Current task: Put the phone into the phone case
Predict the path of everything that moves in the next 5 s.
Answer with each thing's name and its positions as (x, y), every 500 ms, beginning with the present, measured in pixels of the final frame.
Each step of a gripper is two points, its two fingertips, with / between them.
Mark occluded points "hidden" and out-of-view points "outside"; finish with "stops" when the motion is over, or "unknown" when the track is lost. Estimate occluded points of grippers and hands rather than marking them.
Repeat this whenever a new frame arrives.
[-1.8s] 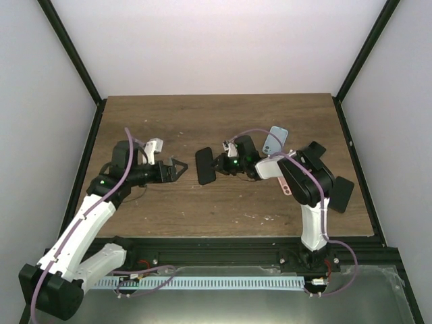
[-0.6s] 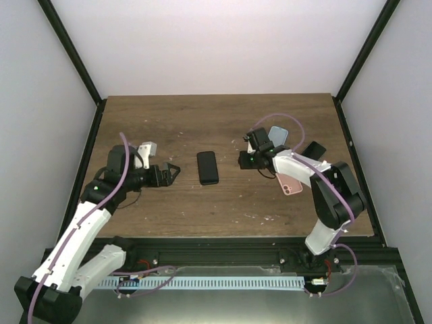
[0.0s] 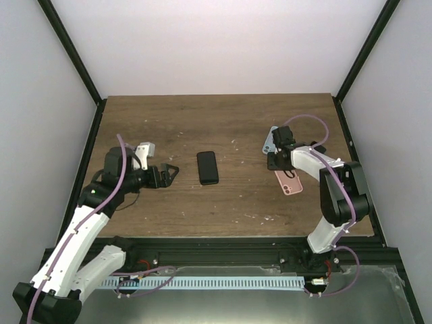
pink phone case: (288, 178) (288, 178) (275, 185) (263, 193) (254, 198) stops
black phone with teal edge: (311, 155) (311, 155) (311, 155) (311, 155) (311, 155) (311, 155) (311, 156) (308, 159) (306, 163) (300, 168) (279, 172)
robot's right gripper: (272, 164)/(280, 164) (273, 169)/(275, 169) (251, 181)/(251, 181) (244, 182)/(251, 185) (279, 153)/(297, 163) (302, 148)/(320, 159) (303, 148)/(320, 159) (305, 149)/(322, 160) (303, 149)/(318, 157) (295, 162)/(311, 170) (278, 165)/(295, 171)

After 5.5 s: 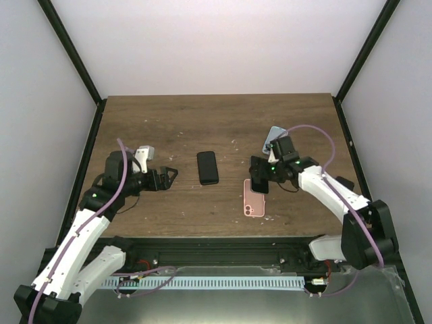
pink phone case: (254, 198) (254, 198) (254, 198) (255, 198) (256, 198) (256, 198) (256, 198) (256, 198) (256, 198) (249, 202) (242, 206)
black phone with teal edge: (260, 176) (251, 191) (254, 196) (255, 197) (256, 197) (256, 198) (256, 198) (256, 198) (256, 198) (249, 202) (243, 206)
robot's left gripper: (157, 171)/(177, 172) (157, 171)/(177, 172) (157, 171)/(177, 172) (157, 172)/(177, 172) (157, 172)/(177, 172) (158, 172)/(178, 173) (158, 172)/(178, 173) (162, 174)/(178, 174) (176, 181)/(188, 181) (188, 187)/(198, 186) (192, 190)/(200, 189)
robot's right gripper: (250, 170)/(267, 174) (239, 187)/(257, 189) (245, 193)/(262, 195) (246, 191)/(264, 194) (248, 191)/(265, 195) (248, 192)/(265, 196) (247, 192)/(267, 196) (248, 189)/(268, 192) (252, 194)/(270, 198) (248, 195)/(260, 198) (240, 198)/(254, 200)

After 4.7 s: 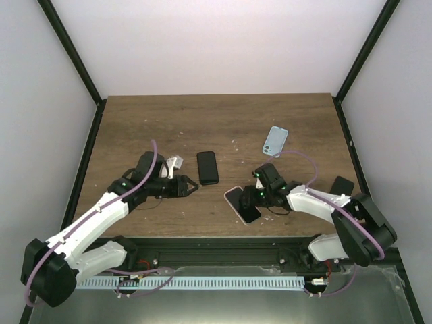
pink phone case: (242, 205) (242, 207) (238, 207) (234, 208) (230, 209) stops
black phone with teal edge: (243, 205) (242, 206) (238, 207) (234, 208) (230, 209) stops
robot's left gripper: (189, 188)/(198, 187) (198, 193)/(207, 192) (205, 194)/(213, 192) (206, 197)/(212, 195) (208, 204)/(214, 201) (213, 206)/(218, 204) (214, 207)/(218, 205) (217, 211)/(220, 209) (218, 210)/(221, 208) (218, 207)/(220, 206) (219, 206)/(219, 206)
robot's right gripper: (240, 198)/(251, 199) (245, 199)/(259, 201) (244, 208)/(258, 211) (235, 216)/(245, 217) (232, 220)/(242, 221) (230, 229)/(242, 228) (229, 230)/(241, 228) (231, 228)/(239, 227) (233, 224)/(240, 223) (235, 216)/(242, 216) (234, 217)/(238, 217)

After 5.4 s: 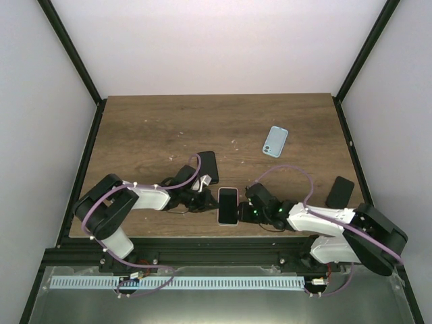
pink phone case: (228, 207) (228, 205) (226, 205) (222, 204) (219, 201) (216, 186) (218, 182) (220, 180) (221, 178) (223, 175) (226, 171)
black phone with teal edge: (228, 207) (228, 205) (226, 205) (222, 204) (219, 201) (216, 186) (218, 182) (220, 180) (221, 178) (223, 175) (226, 171)
robot's left gripper: (219, 206)/(219, 206) (219, 206)/(220, 206) (217, 207)/(218, 207) (214, 208)/(216, 207) (202, 191)/(213, 186) (204, 187)/(213, 183) (211, 187)/(214, 184) (216, 188)/(217, 187) stops
robot's right gripper: (235, 212)/(241, 213) (230, 207)/(237, 208) (230, 206)/(234, 207) (226, 204)/(227, 205) (224, 202)/(225, 202) (223, 187)/(223, 187) (224, 181)/(225, 181) (230, 178)/(230, 178) (227, 182)/(227, 182) (229, 177)/(229, 178) (232, 173)/(232, 174)

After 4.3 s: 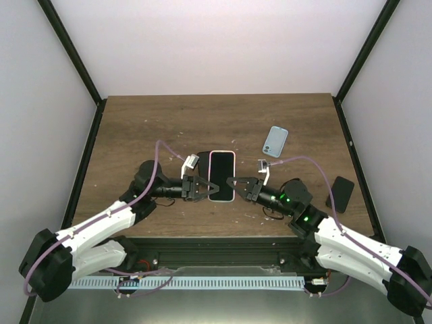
pink phone case: (221, 176) (225, 172) (226, 173) (226, 176) (227, 178) (227, 179) (227, 179) (224, 182) (229, 180) (240, 168) (234, 167)
black phone with teal edge: (221, 176) (225, 172) (226, 173) (226, 176) (227, 178) (227, 179) (227, 179) (224, 182) (229, 180) (239, 168) (234, 166)
robot's left gripper: (218, 191)/(219, 189) (219, 190)/(219, 189) (218, 192)/(219, 191) (217, 191)/(218, 190) (217, 191)/(217, 191) (217, 191)/(217, 190) (216, 191)/(217, 191) (213, 187)/(214, 187) (200, 179)/(211, 179) (175, 175)/(194, 181) (168, 177)/(188, 186)
robot's right gripper: (228, 180)/(228, 180) (233, 173)/(233, 174) (231, 177)/(231, 178) (232, 180)/(232, 180) (228, 184)/(229, 186) (226, 196)/(227, 197) (227, 197)/(227, 198) (225, 201)/(225, 201) (228, 199)/(229, 199) (240, 181)/(241, 181) (233, 173)/(234, 174)

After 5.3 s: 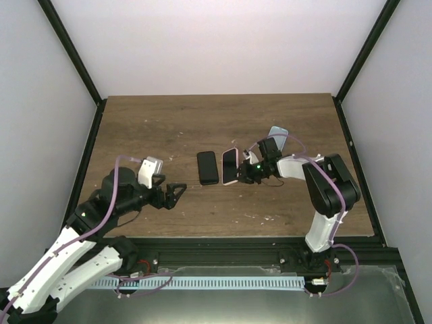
plain black phone: (340, 194) (340, 194) (340, 194) (340, 194) (340, 194) (340, 194) (337, 191) (331, 182) (317, 174) (305, 164) (293, 150)
robot's right gripper: (231, 177)/(233, 178) (236, 171)/(246, 175) (267, 158)/(288, 167) (316, 161)/(338, 176) (330, 183)/(349, 199) (333, 185)/(351, 203) (331, 183)/(346, 198) (325, 176)/(341, 188) (307, 167)/(323, 176) (301, 164)/(317, 172) (287, 150)/(303, 159)

